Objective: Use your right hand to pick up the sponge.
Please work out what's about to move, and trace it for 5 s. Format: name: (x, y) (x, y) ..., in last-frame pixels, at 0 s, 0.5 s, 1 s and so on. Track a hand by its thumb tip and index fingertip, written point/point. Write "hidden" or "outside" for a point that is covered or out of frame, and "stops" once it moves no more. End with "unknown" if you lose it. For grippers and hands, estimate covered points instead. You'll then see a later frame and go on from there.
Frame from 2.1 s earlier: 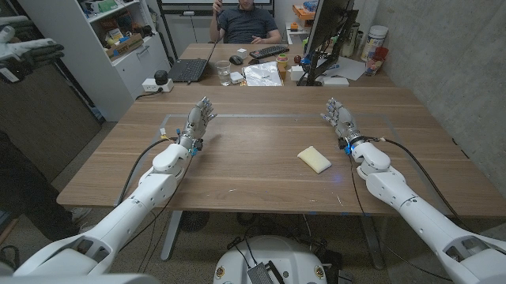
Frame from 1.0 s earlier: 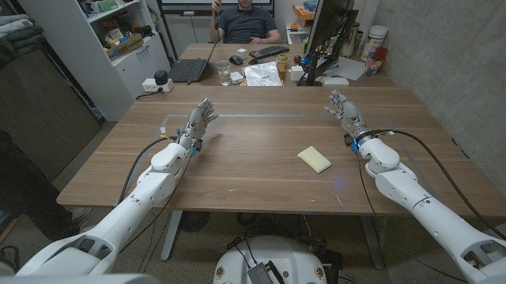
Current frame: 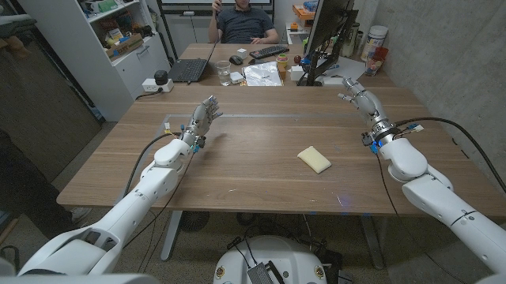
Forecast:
right robot hand: (338, 95)/(344, 79) (341, 91)/(342, 77) (334, 91)/(332, 76) (324, 98)/(324, 78) (317, 105)/(321, 83) (311, 112)/(318, 88) (308, 118)/(314, 95) (306, 124)/(312, 102) (304, 131)/(310, 108) (303, 138)/(309, 116) (302, 145)/(308, 123)

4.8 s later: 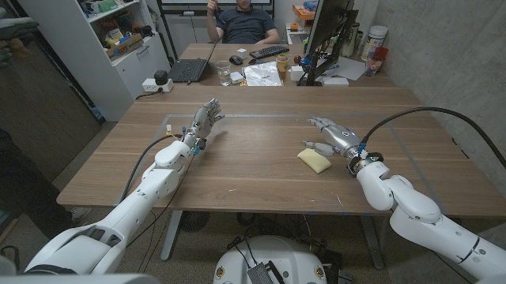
yellow sponge: (315, 159) (315, 159) (315, 159) (315, 159) (315, 159) (315, 159) (315, 159) (318, 159) (318, 153) (317, 140) (319, 129)
right robot hand: (302, 142)/(308, 120) (302, 148)/(308, 127) (301, 155)/(310, 134) (303, 159)/(308, 140) (303, 161)/(306, 142) (304, 164)/(305, 145) (305, 163)/(304, 148) (312, 159)/(308, 150) (312, 152)/(306, 145) (311, 140)/(304, 132) (314, 129)/(307, 121)

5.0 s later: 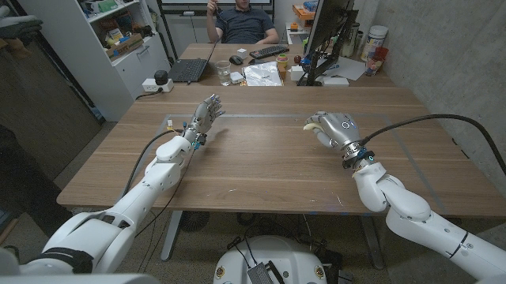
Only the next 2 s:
yellow sponge: (319, 129) (323, 119) (326, 110) (328, 105) (331, 99)
right robot hand: (314, 129)/(307, 121) (318, 119)/(310, 111) (322, 111)/(313, 102) (325, 105)/(316, 95) (328, 100)/(318, 89)

